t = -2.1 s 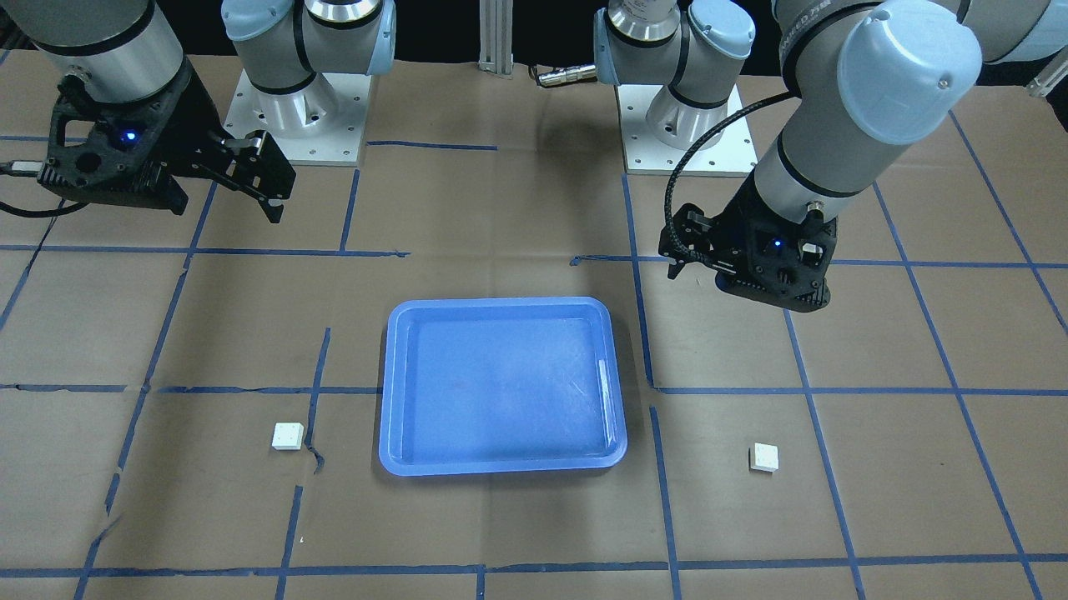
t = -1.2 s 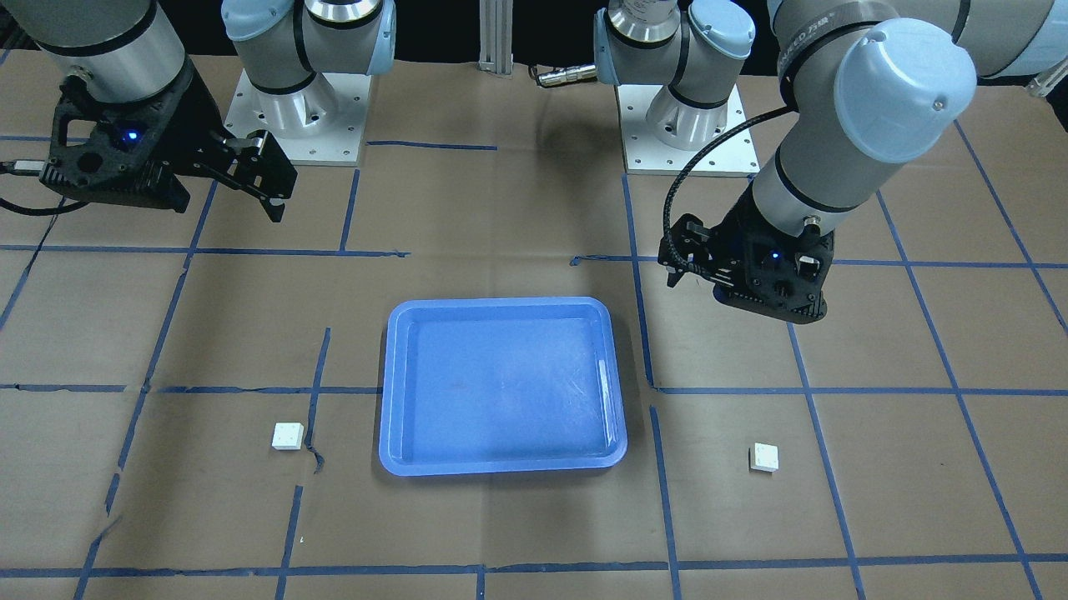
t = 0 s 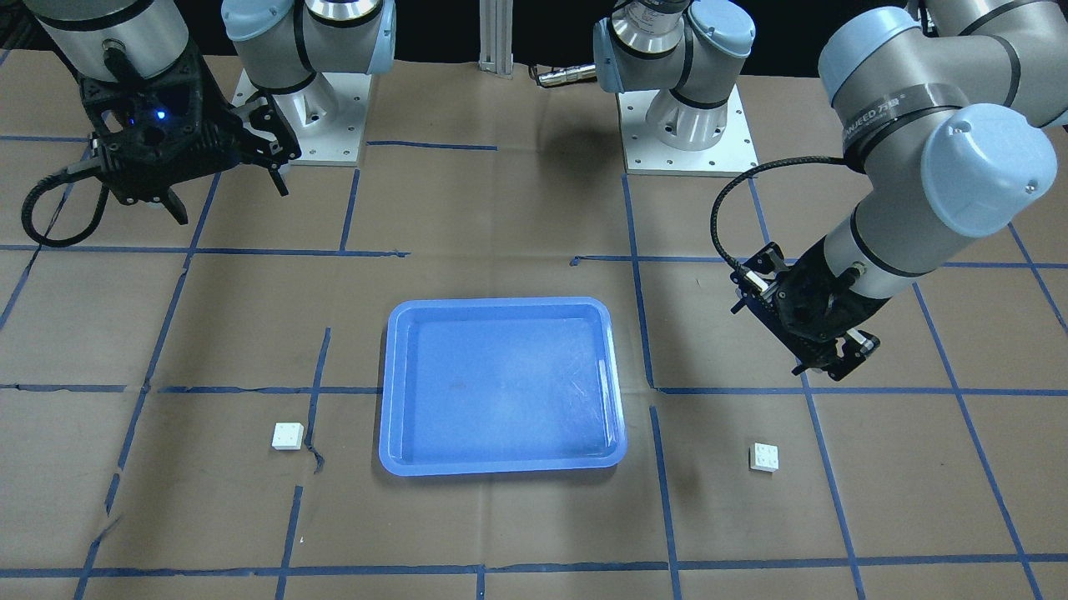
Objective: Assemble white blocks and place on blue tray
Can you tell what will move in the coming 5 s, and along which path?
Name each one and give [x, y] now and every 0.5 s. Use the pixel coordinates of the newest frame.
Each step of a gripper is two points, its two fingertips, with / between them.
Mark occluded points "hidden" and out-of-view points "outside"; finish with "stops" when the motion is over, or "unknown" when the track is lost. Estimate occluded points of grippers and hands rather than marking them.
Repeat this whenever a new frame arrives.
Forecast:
small white block: [763, 457] [763, 457] [763, 457] [763, 457] [763, 457] [755, 447] [745, 435] hidden hidden hidden hidden
robot's left gripper: [793, 366]/[738, 311] [782, 421]/[756, 353] [777, 473]/[770, 406] [772, 503]/[771, 440] [764, 486]/[765, 427] [762, 473]/[762, 437] [756, 453]/[756, 429] [642, 421]/[640, 397] [552, 389]/[550, 366] [513, 378]/[512, 355] [504, 373]/[504, 351]
robot's right gripper: [281, 192]/[191, 218] [265, 212]/[204, 275] [205, 277]/[186, 352] [190, 329]/[175, 406] [215, 372]/[200, 447] [239, 404]/[227, 475] [266, 409]/[253, 475] [279, 405]/[266, 467] [286, 402]/[274, 462] [287, 406]/[276, 460] [285, 424]/[278, 457]

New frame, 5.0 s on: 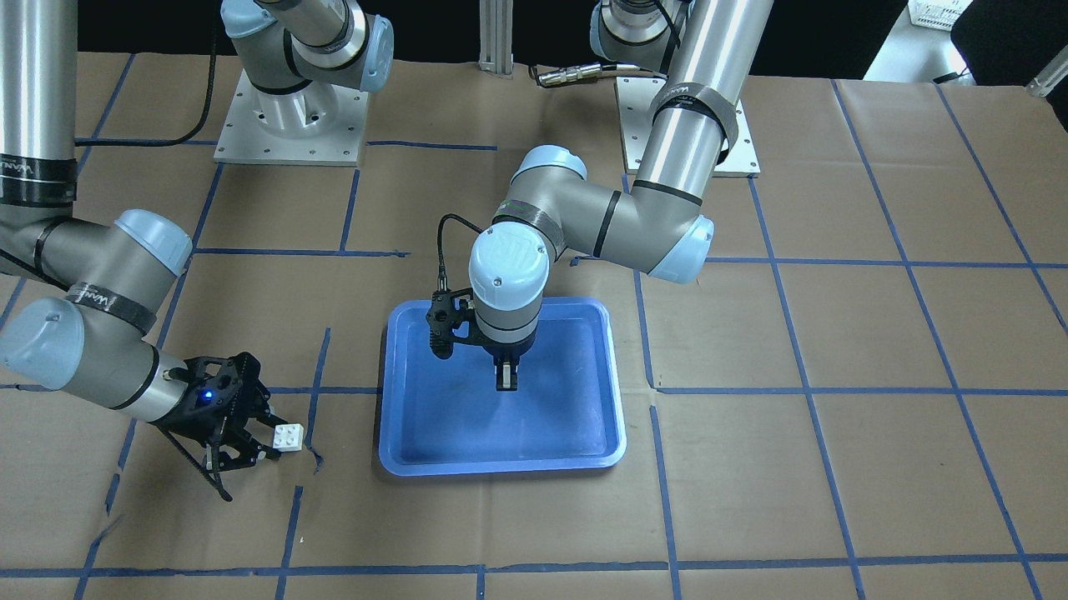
small white block: [287, 437] [283, 443] [289, 446] [321, 439] [353, 431] [388, 416] [423, 398] [458, 380] [471, 373] stops
robot's left gripper: [504, 373]/[504, 352] [504, 377]/[504, 350] [505, 388]/[503, 342] [536, 373]/[528, 323] [630, 298]/[594, 249] [719, 247]/[642, 217] [748, 209]/[665, 204] [749, 200]/[667, 199] [746, 200]/[664, 199] [750, 197]/[668, 196] [752, 193]/[670, 192]
robot's right gripper: [285, 425]/[278, 457] [281, 435]/[276, 458] [271, 445]/[264, 468] [262, 446]/[251, 471] [329, 424]/[320, 450] [429, 393]/[422, 418] [463, 379]/[458, 400] [463, 371]/[459, 391] [465, 359]/[461, 379] [468, 361]/[463, 380] [477, 357]/[472, 376]

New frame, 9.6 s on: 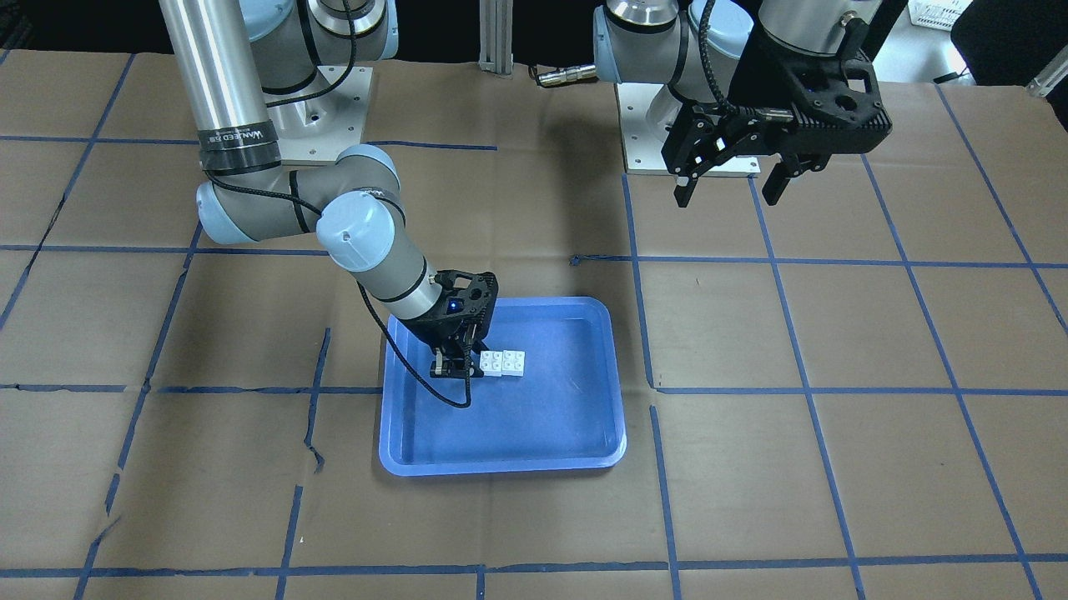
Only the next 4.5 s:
robot's right gripper: [485, 354]/[481, 373] [485, 354]/[481, 374] [485, 354]/[481, 374] [485, 354]/[481, 374] [486, 352]/[480, 376] [486, 347]/[477, 382] [475, 337]/[457, 393] [420, 321]/[388, 383] [360, 286]/[294, 332] [311, 228]/[225, 242]

